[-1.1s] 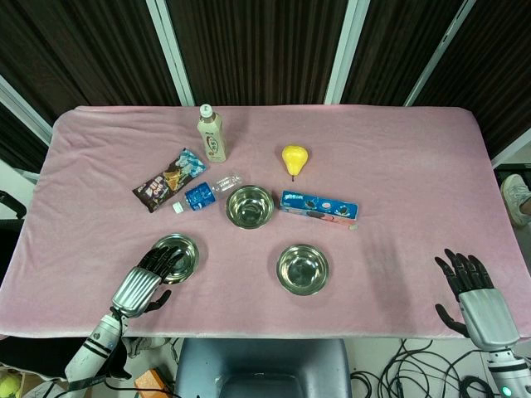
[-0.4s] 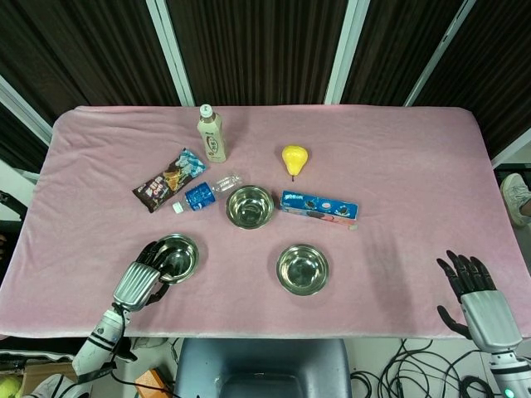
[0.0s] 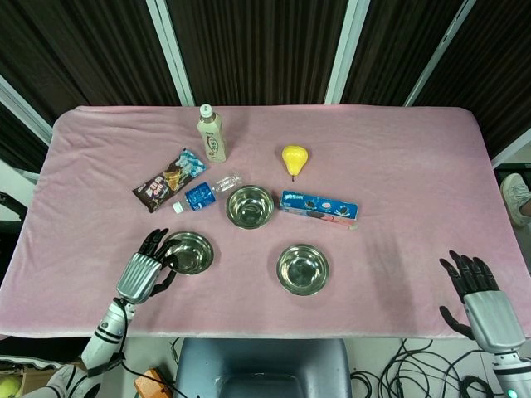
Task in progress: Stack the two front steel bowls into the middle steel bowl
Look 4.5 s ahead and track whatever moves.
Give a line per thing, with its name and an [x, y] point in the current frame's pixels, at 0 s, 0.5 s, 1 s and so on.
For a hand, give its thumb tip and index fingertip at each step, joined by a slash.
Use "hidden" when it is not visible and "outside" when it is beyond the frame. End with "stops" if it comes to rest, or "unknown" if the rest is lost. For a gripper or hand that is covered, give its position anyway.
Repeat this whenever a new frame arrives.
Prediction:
steel bowl: [188, 253] [214, 203] [237, 204] [249, 207] stops
steel bowl: [302, 269] [302, 269] [302, 269] [302, 269] [302, 269] [302, 269] [299, 241] [295, 192] [257, 201] [248, 206]
left robot hand: [174, 269]/[179, 241] [201, 222]/[202, 192] [227, 220]/[227, 192] [197, 237]/[204, 202] [130, 264]/[131, 225] [98, 279]/[95, 239] [96, 282]/[92, 241] [94, 283]/[88, 243] stops
right robot hand: [441, 307]/[441, 260] [444, 308]/[444, 260] [454, 308]/[456, 259] [434, 302]/[429, 255] [361, 296]/[343, 253] [315, 294]/[291, 254] [305, 266]/[283, 224] [296, 219]/[279, 172] [256, 227]/[238, 184] [270, 245]/[244, 205]

